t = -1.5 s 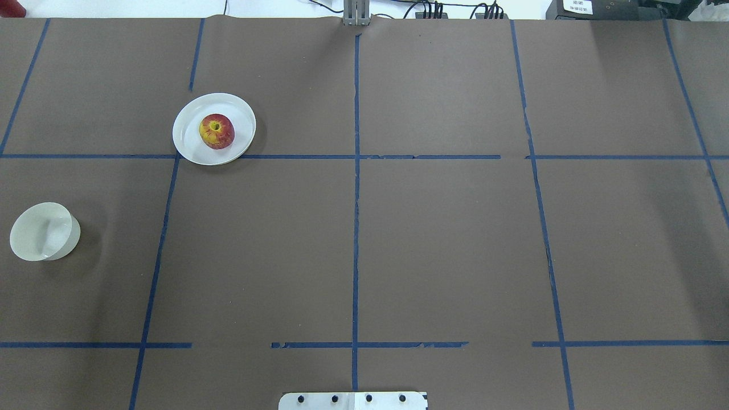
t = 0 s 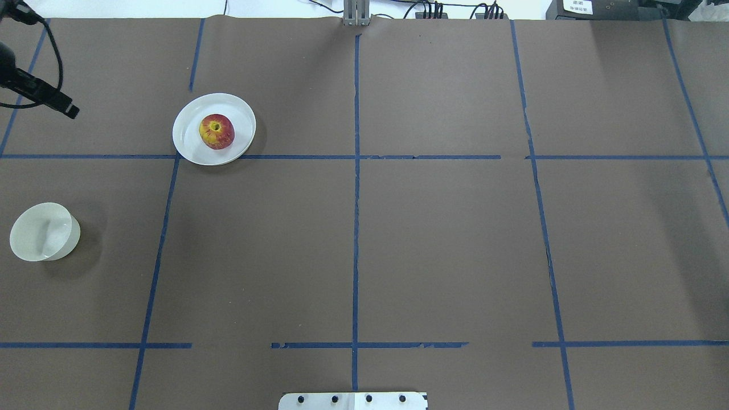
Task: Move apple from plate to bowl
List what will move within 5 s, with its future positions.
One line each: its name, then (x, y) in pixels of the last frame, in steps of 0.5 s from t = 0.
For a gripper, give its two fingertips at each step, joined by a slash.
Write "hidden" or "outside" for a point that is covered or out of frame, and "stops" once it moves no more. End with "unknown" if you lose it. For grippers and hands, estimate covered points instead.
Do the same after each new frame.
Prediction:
red and yellow apple: (216, 131) (216, 131) (216, 131) (216, 131) (216, 131) (216, 131) (214, 129) (171, 111) (89, 156) (31, 205) (32, 216)
robot's left gripper: (33, 95)/(72, 113) (130, 111)/(171, 119) (176, 105)/(217, 107) (194, 114)/(234, 113) (197, 125)/(236, 125) (200, 134)/(239, 134) (201, 132)/(233, 132) (159, 111)/(191, 110) (77, 155)/(111, 158) (18, 207)/(51, 209) (14, 217)/(47, 218)

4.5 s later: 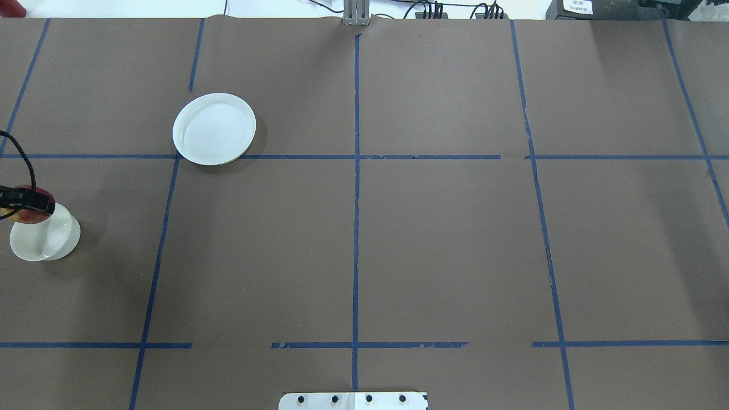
red and yellow apple: (31, 205) (31, 215) (50, 223) (44, 228) stops
robot's left gripper: (19, 206)/(52, 208) (14, 217)/(47, 218) (12, 217)/(54, 220) (14, 215)/(57, 218) outside/(17, 148) outside outside outside outside outside outside

